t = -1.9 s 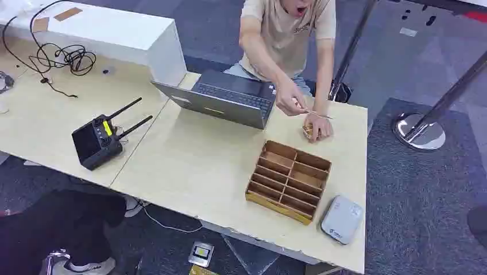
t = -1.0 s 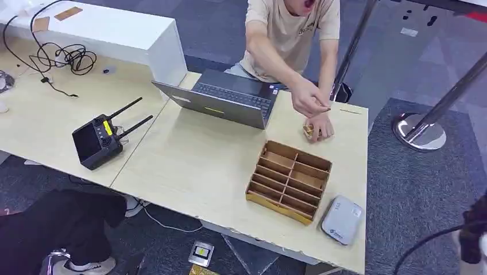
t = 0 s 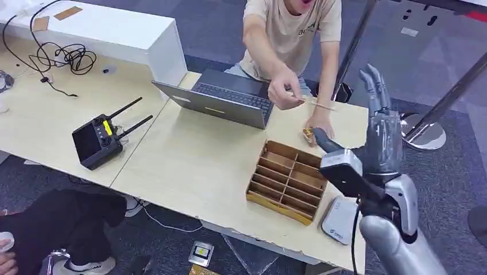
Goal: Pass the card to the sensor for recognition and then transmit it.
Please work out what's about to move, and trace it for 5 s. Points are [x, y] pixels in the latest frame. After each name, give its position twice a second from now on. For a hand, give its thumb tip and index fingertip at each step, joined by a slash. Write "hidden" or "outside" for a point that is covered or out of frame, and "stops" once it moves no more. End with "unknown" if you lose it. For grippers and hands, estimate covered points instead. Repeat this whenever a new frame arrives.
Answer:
yellow printed card: [316, 103] [307, 118] [298, 133] [300, 136] [304, 139] [320, 141] [345, 161] [370, 181] [368, 203] [353, 220] [351, 223]
yellow printed card: [310, 134] [309, 134] [309, 133] hidden hidden hidden hidden [272, 131] [277, 131] [285, 105] [290, 70]
robot hand: [317, 131]/[363, 71] [304, 141]/[335, 87] [291, 151]/[307, 102] [298, 142]/[293, 134] [301, 139]/[299, 130] [321, 138]/[319, 129] [350, 157]/[350, 147] [379, 176]/[380, 166] [375, 197]/[377, 186] [358, 214]/[359, 204] [357, 218]/[358, 209]
human hand on the left: [299, 96]/[298, 103] [292, 108]/[290, 113] [285, 120]/[281, 124] [289, 116]/[287, 120] [297, 80]/[298, 85] [233, 64]/[230, 69] [232, 66]/[228, 70] [231, 68]/[227, 72] [231, 68]/[226, 73] [237, 67]/[233, 72] [251, 69]/[248, 75]
human hand on the right: [306, 130]/[314, 144] [306, 130]/[314, 144] [306, 129]/[314, 144] [307, 129]/[314, 143] [307, 128]/[314, 143] [303, 129]/[311, 142] [291, 132]/[299, 143] [280, 135]/[287, 145] [279, 138]/[286, 147] [287, 109]/[284, 117] [296, 69]/[284, 78]
bystander's hand: [9, 242]/[14, 254] [14, 242]/[18, 253] [18, 242]/[22, 252] [15, 246]/[19, 256] [4, 263]/[8, 269] outside outside outside outside outside outside

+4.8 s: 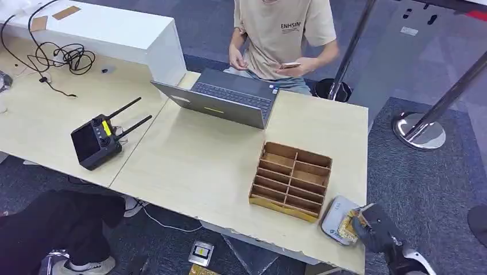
yellow printed card: [349, 226] [354, 218] [360, 210] [367, 196] [384, 152] [400, 108] [364, 94] [337, 84] [324, 81] [311, 77] [298, 75]
yellow printed card: [290, 65] [291, 77] [292, 88] [293, 106] [296, 147] [300, 189] [300, 193] [300, 195] [302, 194] stops
robot hand: [355, 220]/[356, 211] [360, 214]/[361, 205] [365, 208]/[366, 199] [373, 194]/[374, 185] [391, 149]/[396, 139] [409, 105]/[417, 93] [368, 92]/[373, 79] [336, 84]/[339, 71] [321, 82]/[321, 71] [306, 81]/[304, 71] [297, 85]/[301, 67]
human hand on the left: [245, 66]/[241, 71] [260, 75]/[257, 81] [275, 83]/[273, 91] [289, 98]/[287, 108] [297, 141]/[297, 151] [304, 185]/[307, 195] [304, 188]/[308, 197] [303, 173]/[306, 181] [301, 131]/[302, 138] [298, 89]/[297, 96] [290, 70]/[287, 77]
human hand on the right: [292, 62]/[277, 71] [303, 79]/[294, 88] [313, 95]/[312, 105] [322, 108]/[326, 118] [324, 107]/[327, 118] [326, 106]/[329, 117] [325, 105]/[329, 117] [323, 104]/[329, 116] outside outside outside

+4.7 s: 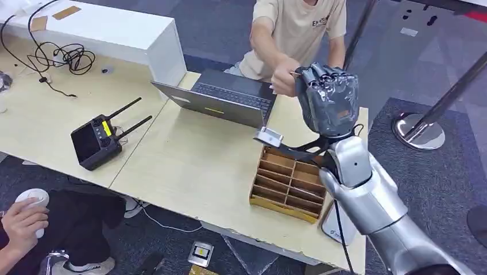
yellow printed card: [306, 76] [293, 74] [280, 72] [266, 70] [268, 68] [271, 74] [285, 103] [294, 122] [295, 124] [295, 129] [293, 134]
robot hand: [300, 81]/[297, 71] [296, 89]/[305, 65] [292, 97]/[312, 59] [288, 105]/[320, 53] [312, 122]/[346, 72] [333, 133]/[350, 97] [328, 149]/[343, 117] [325, 162]/[339, 130] [322, 169]/[338, 135] [324, 170]/[333, 144] [324, 177]/[331, 154]
human hand on the left: [298, 72]/[295, 79] [285, 69]/[282, 75] [273, 66]/[269, 71] [260, 63]/[256, 68] [266, 64]/[265, 73] [261, 65]/[258, 75] [241, 69]/[237, 74] [230, 71]/[224, 74] [230, 71]/[222, 73] [231, 72]/[225, 74] [231, 73]/[227, 75]
human hand on the right: outside outside outside [277, 65]/[270, 74] [274, 64]/[270, 76] [274, 72]/[270, 81] [285, 101]/[286, 112] [291, 119]/[296, 131] [292, 121]/[297, 133] [292, 126]/[297, 140] [294, 137]/[299, 150]

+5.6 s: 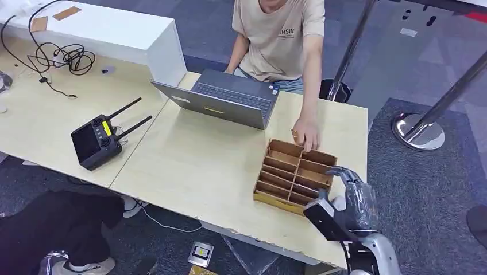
yellow printed card: [297, 136] [295, 136] [293, 134] [290, 132] [289, 131] [289, 131] [289, 131] [288, 132] [288, 132] [288, 132] [308, 128]
robot hand: [322, 191]/[326, 172] [318, 195]/[324, 173] [316, 199]/[322, 176] [316, 201]/[323, 179] [319, 200]/[321, 187] [322, 199]/[319, 192] [320, 200]/[331, 173] [319, 199]/[337, 163] [316, 204]/[334, 166] [315, 198]/[342, 157] [314, 196]/[341, 154]
human hand on the right: [298, 141]/[307, 151] [297, 141]/[305, 152] [293, 139]/[301, 149] [289, 132]/[294, 143] [287, 129]/[291, 141] [287, 129]/[291, 141] [286, 129]/[290, 141] [285, 130]/[290, 142] [286, 130]/[291, 142] [286, 130]/[291, 142] [307, 128]/[310, 146]

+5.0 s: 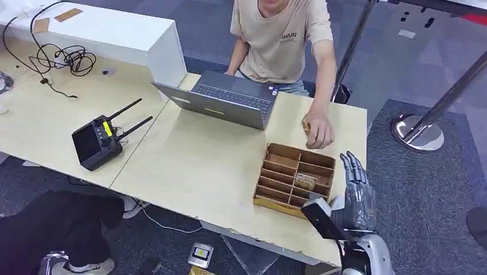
yellow printed card: [308, 128] [298, 149] [274, 8] hidden hidden hidden [293, 87] [310, 117] stops
robot hand: [314, 196]/[341, 154] [314, 196]/[339, 154] [310, 200]/[332, 157] [315, 196]/[326, 168] [318, 190]/[319, 178] [314, 195]/[320, 172] [314, 195]/[320, 172] [309, 201]/[317, 169] [311, 198]/[315, 177] [313, 196]/[312, 184] [316, 190]/[313, 183]
human hand on the right: [307, 128]/[310, 146] [297, 156]/[300, 179] [267, 8]/[263, 10] [268, 0]/[263, 2] [268, 0]/[262, 2] [267, 0]/[262, 2] [292, 82]/[289, 96] [307, 113]/[313, 126] stops

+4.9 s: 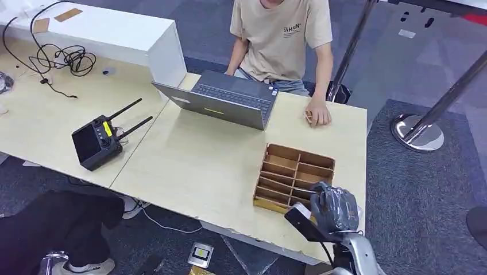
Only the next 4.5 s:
yellow printed card: [310, 117] [311, 117] [313, 109] [318, 90] hidden hidden hidden [308, 110] stops
yellow printed card: [306, 191] [310, 167] [314, 132] [318, 81] [322, 56] [329, 60] [325, 79] [311, 105] stops
robot hand: [314, 195]/[311, 188] [322, 171]/[318, 164] [329, 137]/[325, 129] [335, 88]/[332, 78] [342, 59]/[338, 49] [344, 63]/[341, 52] [348, 76]/[364, 56] [353, 87]/[403, 52] [420, 121]/[469, 92] outside
human hand on the left: [231, 75]/[227, 77] [231, 75]/[227, 77] [231, 75]/[227, 77] [231, 75]/[227, 77] [231, 75]/[227, 77] [231, 75]/[227, 77] [231, 75]/[227, 77] [231, 75]/[227, 77] [243, 73]/[239, 79] [245, 74]/[240, 83]
human hand on the right: [307, 113]/[313, 126] [307, 113]/[313, 126] [306, 106]/[310, 119] [303, 88]/[302, 100] [298, 62]/[300, 79] [311, 56]/[314, 71] [316, 77]/[315, 90] [308, 103]/[302, 121] [305, 107]/[300, 125] [307, 110]/[301, 125]
bystander's hand: outside outside outside [17, 177]/[45, 173] [31, 181]/[59, 177] [38, 186]/[64, 180] outside outside outside outside

